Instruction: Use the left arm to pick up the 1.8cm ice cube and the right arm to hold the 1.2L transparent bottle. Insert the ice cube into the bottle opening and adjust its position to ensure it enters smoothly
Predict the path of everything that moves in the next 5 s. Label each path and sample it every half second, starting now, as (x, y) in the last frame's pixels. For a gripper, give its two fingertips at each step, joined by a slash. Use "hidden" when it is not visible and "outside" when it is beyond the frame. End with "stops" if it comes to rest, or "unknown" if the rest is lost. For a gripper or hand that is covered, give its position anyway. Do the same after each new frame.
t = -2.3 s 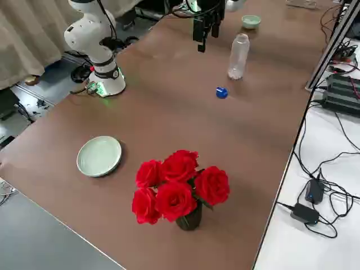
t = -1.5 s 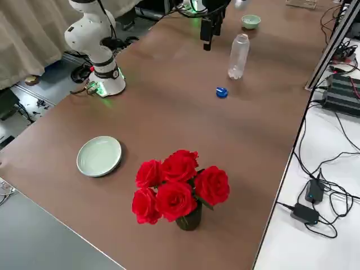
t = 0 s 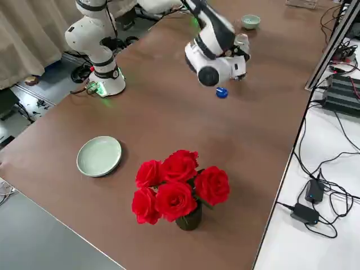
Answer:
small ice cube: (251, 22) (251, 22) (251, 22) hidden hidden hidden (251, 22) (252, 22) (253, 21) (254, 18) (257, 12)
left black gripper: (247, 57)/(233, 51) (245, 65)/(231, 59) stops
right black gripper: outside (254, 13)/(258, 8) (251, 19)/(255, 13) (250, 21)/(253, 16) (249, 22)/(253, 18) (249, 23)/(252, 19) (250, 23)/(252, 21) (251, 23)/(253, 21) (252, 22)/(254, 20) (253, 19)/(254, 17) (256, 13)/(257, 11)

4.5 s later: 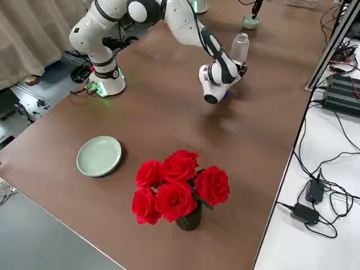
small ice cube: (254, 18) (257, 12) (260, 7) (260, 3) (251, 6) (247, 13) (243, 22) (240, 32) (242, 32) (243, 32) hidden
right black gripper: (253, 19)/(254, 17) (256, 13)/(257, 11) (259, 8)/(260, 6) (260, 4)/(261, 2) (250, 7)/(252, 5) (246, 15)/(248, 12) (243, 24)/(245, 21) (240, 33)/(241, 30) (241, 32)/(243, 30) (242, 32)/(244, 29) outside

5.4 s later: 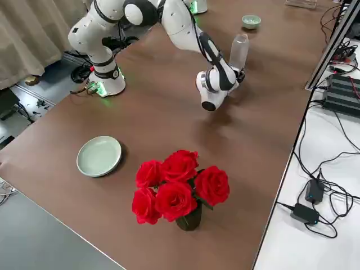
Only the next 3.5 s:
left black gripper: (244, 71)/(228, 66) (246, 80)/(230, 74) (241, 82)/(230, 73) (232, 78)/(228, 67) (223, 74)/(227, 61) (206, 57)/(215, 43) (198, 52)/(209, 38) (196, 56)/(209, 41)

